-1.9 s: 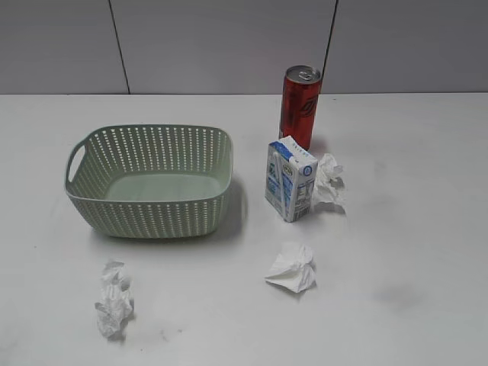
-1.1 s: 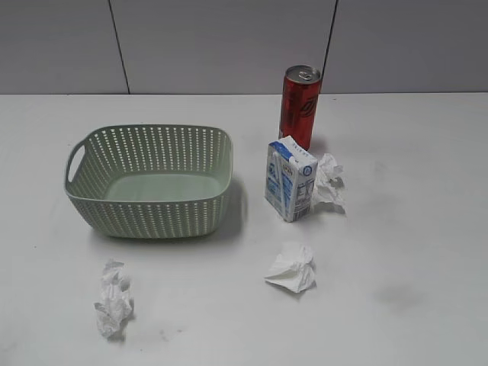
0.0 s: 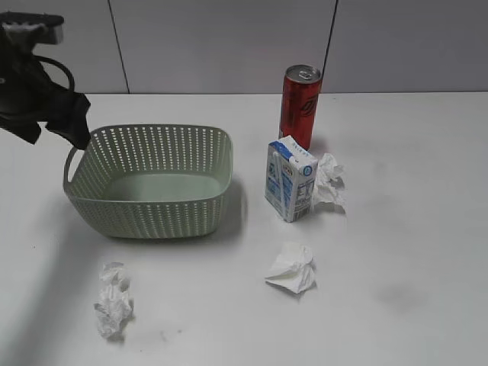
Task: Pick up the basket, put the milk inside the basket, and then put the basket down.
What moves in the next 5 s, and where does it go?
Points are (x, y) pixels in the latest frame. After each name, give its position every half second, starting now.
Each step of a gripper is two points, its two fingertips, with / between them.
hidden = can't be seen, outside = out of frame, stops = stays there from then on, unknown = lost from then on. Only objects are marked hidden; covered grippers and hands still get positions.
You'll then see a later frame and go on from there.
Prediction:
green perforated plastic basket: (151, 181) (151, 181) (149, 187) (142, 155) (138, 154) stops
blue and white milk carton: (291, 179) (291, 179) (291, 179) (291, 179) (291, 179) (291, 179) (291, 179) (291, 179) (293, 168) (295, 149) (297, 129)
robot's left gripper: (56, 139)/(99, 142) (94, 181)/(122, 181) (111, 181)/(111, 181) (99, 153)/(99, 153) (93, 150)/(93, 150) stops
robot's right gripper: outside outside outside outside outside outside outside (298, 97)/(339, 83) (273, 152)/(310, 141) (273, 189)/(302, 174) (282, 177)/(299, 168)

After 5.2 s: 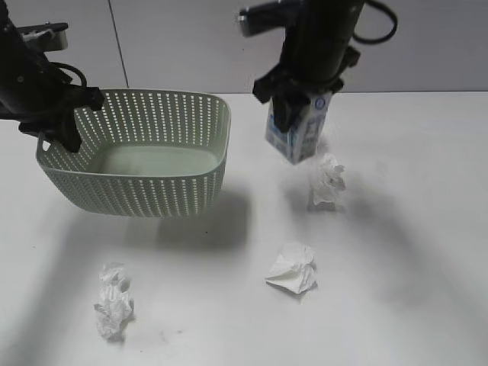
green perforated plastic basket: (138, 152) (138, 150) (138, 151) (135, 156) (138, 154) (142, 152) (143, 152) (143, 152) (145, 149) (150, 154) (154, 163)
blue and white milk carton: (298, 120) (239, 60) (184, 139) (179, 145) (182, 140) (185, 137) (185, 136) (186, 136) (188, 132) (190, 138) (192, 149)
robot's left gripper: (94, 149)/(94, 149) (94, 147)/(94, 147) (94, 147)/(94, 147) (91, 149)/(91, 149) (96, 148)/(96, 148) (99, 147)/(99, 147) (100, 147)/(100, 147) (100, 148)/(100, 148) (102, 145)/(102, 145) (104, 145)/(104, 145) (116, 168)/(116, 167)
robot's right gripper: (282, 133)/(301, 124) (209, 38)/(232, 30) (168, 146)/(187, 136) (161, 115)/(200, 93) outside outside outside outside outside outside outside

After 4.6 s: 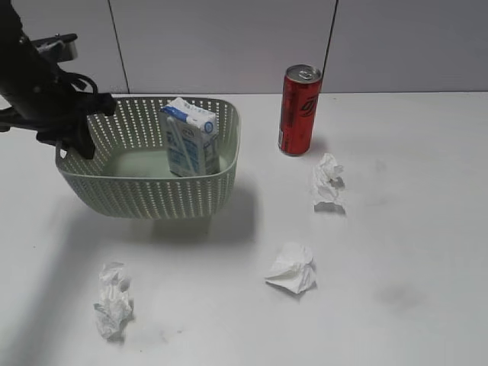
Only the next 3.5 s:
green perforated plastic basket: (151, 156) (155, 166) (159, 176) stops
blue and white milk carton: (191, 141) (193, 152) (194, 162) stops
robot's left gripper: (107, 152)/(107, 152) (115, 171)/(119, 170) (92, 161)/(135, 151) outside/(37, 77) outside outside stops

